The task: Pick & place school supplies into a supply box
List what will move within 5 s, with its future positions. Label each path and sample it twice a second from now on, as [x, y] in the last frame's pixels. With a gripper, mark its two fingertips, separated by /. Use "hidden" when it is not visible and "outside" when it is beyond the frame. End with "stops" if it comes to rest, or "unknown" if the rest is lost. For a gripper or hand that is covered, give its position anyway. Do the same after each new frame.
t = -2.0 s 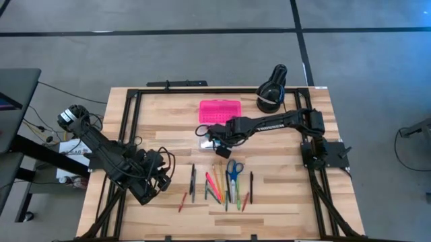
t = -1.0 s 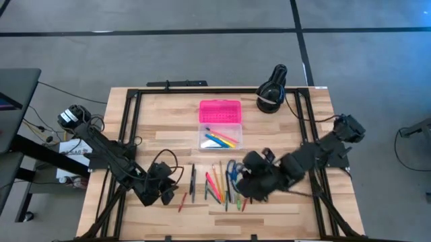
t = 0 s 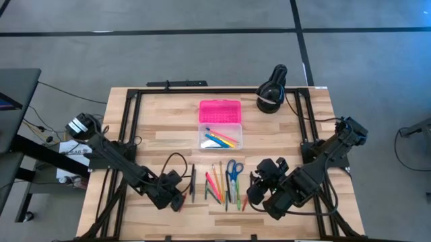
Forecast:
robot's left gripper: [183, 194]/[185, 198] [183, 198]/[186, 202] [179, 196]/[182, 200] [176, 195]/[179, 200] [170, 193]/[173, 197] [162, 193]/[166, 198] [163, 191]/[166, 196] stops

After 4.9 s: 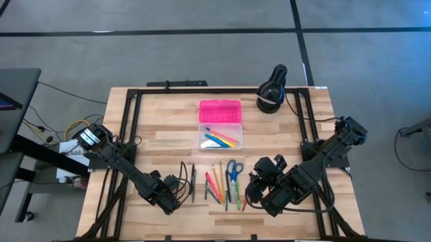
robot's left gripper: [165, 192]/[166, 193] [166, 191]/[166, 192] [166, 192]/[167, 193] [177, 185]/[177, 186] [196, 157]/[196, 158] [212, 129]/[212, 129] [215, 124]/[215, 125] [213, 124]/[214, 128] [199, 153]/[200, 157] [195, 160]/[195, 164] [179, 156]/[180, 160]
robot's right gripper: [250, 174]/[254, 170] [250, 174]/[254, 170] [250, 174]/[254, 170] [249, 174]/[253, 170] [247, 176]/[251, 171] [243, 179]/[247, 174] [242, 179]/[246, 174] [241, 177]/[246, 173] [254, 193]/[259, 190] [248, 189]/[254, 187] [247, 193]/[252, 191]

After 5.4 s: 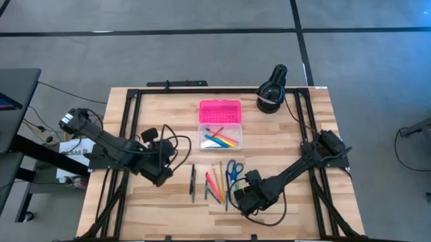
robot's right gripper: [250, 190]/[255, 188] [252, 187]/[257, 185] [254, 188]/[259, 186] [256, 188]/[257, 187] [256, 188]/[257, 188] [256, 188]/[257, 187] [258, 185]/[258, 184] [252, 168]/[253, 168] [239, 152]/[239, 151] [223, 136]/[224, 135] [224, 141]/[224, 140]

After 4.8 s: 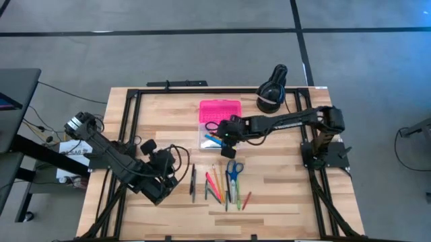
robot's left gripper: [172, 154]/[174, 158] [173, 155]/[175, 159] [173, 155]/[176, 159] [177, 160]/[179, 164] [194, 178]/[196, 183] [198, 185]/[198, 190] [186, 174]/[189, 178] [190, 170]/[193, 174] [187, 170]/[194, 177] stops
robot's right gripper: [223, 139]/[223, 138] [224, 141]/[225, 139] [224, 140]/[226, 135] [227, 143]/[230, 138] [243, 167]/[246, 163] [254, 181]/[257, 177] [257, 183]/[260, 179] stops

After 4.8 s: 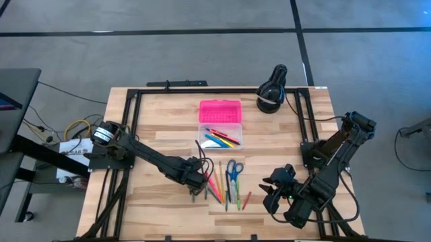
gray pen: [194, 186] [194, 186] [194, 186] [205, 192] stops
robot's left gripper: [188, 174]/[194, 181] [187, 173]/[193, 180] [187, 171]/[193, 179] [188, 176]/[194, 184] [184, 180]/[191, 187] [183, 183]/[185, 186] [174, 179]/[175, 181] [169, 180]/[169, 182] [171, 179]/[171, 181] [174, 182]/[174, 183] [191, 170]/[191, 171]

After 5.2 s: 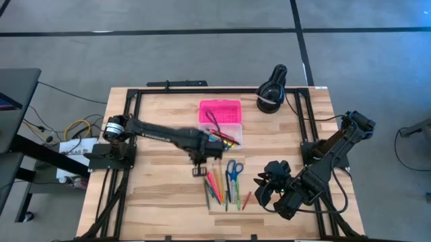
robot's left gripper: [200, 157]/[200, 158] [220, 136]/[220, 137] [218, 126]/[218, 127] [215, 128]/[215, 129] [217, 126]/[217, 130] [215, 128]/[216, 134] [216, 134]/[216, 140] [198, 135]/[199, 141] [182, 144]/[184, 150] [182, 146]/[183, 153] [182, 149]/[183, 155]
robot's right gripper: [254, 179]/[258, 175] [252, 177]/[256, 173] [251, 178]/[254, 174] [250, 178]/[254, 174] [250, 177]/[254, 173] [250, 177]/[254, 173] [250, 178]/[254, 174] [250, 180]/[254, 177] [248, 197]/[252, 196] [243, 203]/[248, 202] [245, 200]/[250, 199]

